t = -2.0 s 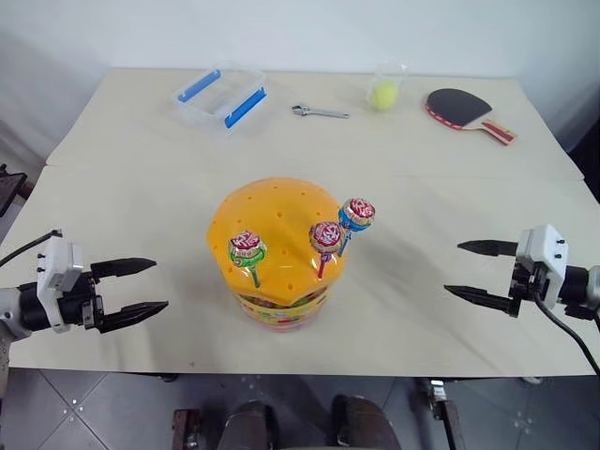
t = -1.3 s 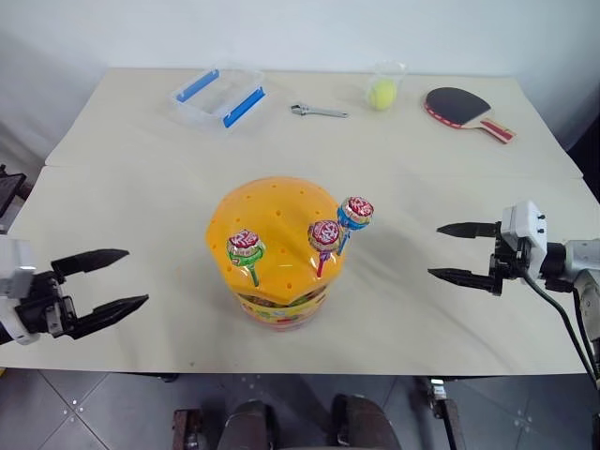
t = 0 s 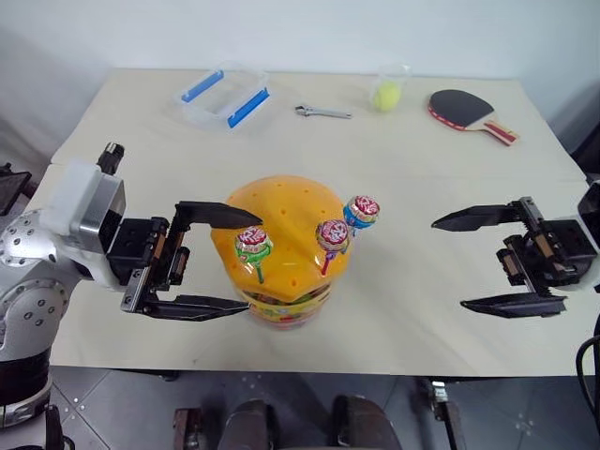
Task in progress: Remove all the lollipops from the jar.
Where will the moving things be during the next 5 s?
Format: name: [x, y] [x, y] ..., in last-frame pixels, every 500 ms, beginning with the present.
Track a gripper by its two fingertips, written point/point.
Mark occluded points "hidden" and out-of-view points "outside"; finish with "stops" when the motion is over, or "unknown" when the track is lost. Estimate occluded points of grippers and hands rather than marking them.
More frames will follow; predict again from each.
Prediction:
green lollipop: [255, 251] [264, 249] [255, 203] [211, 111] [104, 96] [97, 246] [106, 269] [112, 246] stops
blue lollipop: [359, 217] [367, 215] [367, 213] [370, 215] [366, 214] [371, 217] [371, 217] [371, 217] [370, 216] [369, 215] [365, 215]
purple lollipop: [332, 242] [338, 237] [342, 234] [346, 238] [339, 235] [343, 234] [343, 234] [343, 234] [342, 234] [341, 234] [337, 234]
left gripper: [262, 221]/[250, 306] [270, 241]/[269, 289] [279, 216]/[279, 225] [241, 132]/[242, 141] [124, 107]/[127, 113] [103, 250]/[106, 254] [108, 269]/[110, 274] [120, 247]/[124, 254] [147, 171]/[180, 200] [167, 164]/[170, 225] [161, 184]/[152, 254]
right gripper: [431, 225]/[460, 303] [426, 225]/[458, 316] [423, 226]/[453, 314] [429, 227]/[450, 302] [455, 226]/[467, 284] [453, 224]/[461, 279] [451, 226]/[459, 280] [451, 225]/[459, 279] [455, 219]/[459, 279] [413, 212]/[409, 280] [361, 202]/[352, 271]

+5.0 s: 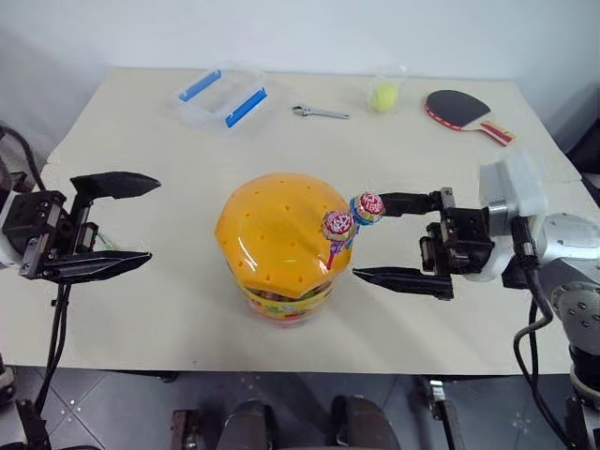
blue lollipop: [365, 215] [362, 215] [363, 215] [362, 215] [362, 215] [361, 215] [361, 214] [387, 120] [469, 175] [477, 248] [468, 253]
purple lollipop: [337, 234] [335, 234] [336, 234] [335, 234] [335, 234] [341, 236] [343, 233] [347, 221] [339, 224] [342, 221] [345, 223]
left gripper: [161, 184]/[152, 254] [141, 191]/[141, 260] [154, 192]/[154, 260] [158, 191]/[159, 255] [160, 193]/[163, 256] [157, 196]/[161, 260] [155, 196]/[160, 260] [158, 194]/[164, 259] [152, 201]/[153, 267] [140, 201]/[141, 266] [145, 200]/[145, 265]
right gripper: [361, 202]/[352, 271] [354, 218]/[356, 229] [369, 159]/[369, 166] [379, 197]/[379, 237] [343, 189]/[348, 257] [339, 216]/[342, 240] [340, 223]/[342, 234] [350, 138]/[350, 145] [454, 185]/[454, 188] [481, 249]/[469, 257] [464, 244]/[443, 260]

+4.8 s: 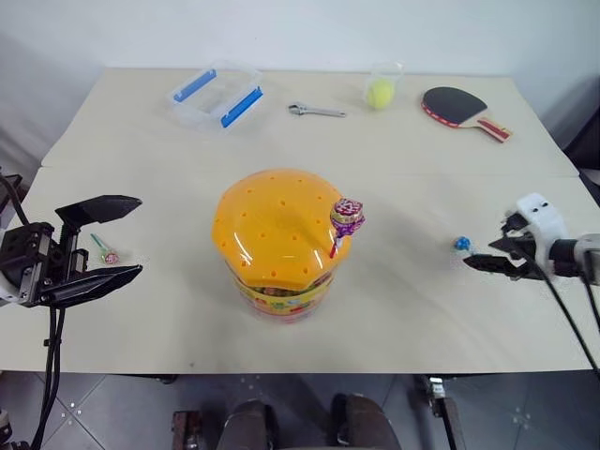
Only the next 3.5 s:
purple lollipop: [345, 222] [345, 224] [344, 226] [345, 227] [406, 45] [508, 209] [509, 230] [513, 240]
left gripper: [142, 202]/[143, 267] [148, 198]/[147, 262] [153, 194]/[151, 257] [157, 193]/[154, 258] [154, 199]/[153, 263] [150, 199]/[156, 256] [147, 207]/[162, 248] [148, 215]/[167, 249]
right gripper: [487, 245]/[462, 260] [430, 243]/[415, 261] [372, 242]/[368, 262] [326, 240]/[327, 247] [383, 70]/[382, 78] [505, 217]/[503, 220] [529, 222]/[503, 234] [540, 211]/[506, 229]

